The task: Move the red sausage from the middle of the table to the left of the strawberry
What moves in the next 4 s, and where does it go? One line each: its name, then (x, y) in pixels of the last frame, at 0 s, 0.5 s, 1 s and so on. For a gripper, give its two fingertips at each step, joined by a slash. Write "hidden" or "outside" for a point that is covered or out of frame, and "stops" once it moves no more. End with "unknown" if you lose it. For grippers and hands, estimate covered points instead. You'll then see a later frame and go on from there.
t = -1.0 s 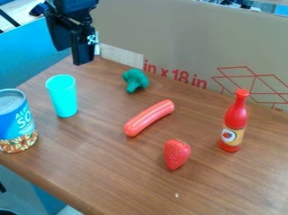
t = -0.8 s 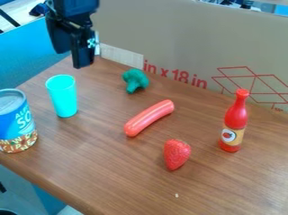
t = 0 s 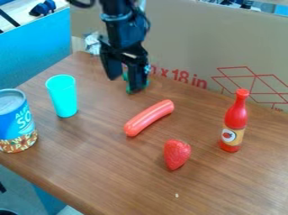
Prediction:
red sausage: (148, 117) (148, 117) (148, 117) (146, 116) (136, 121) (110, 138) (84, 154) (86, 157) (86, 158)
black robot gripper: (115, 78)/(137, 90) (133, 93)/(154, 105) (135, 110)/(155, 122) (136, 114)/(150, 125) (128, 121)/(139, 132) (102, 136)/(112, 149) (77, 151)/(86, 166) (83, 145)/(93, 161) (86, 142)/(97, 158)

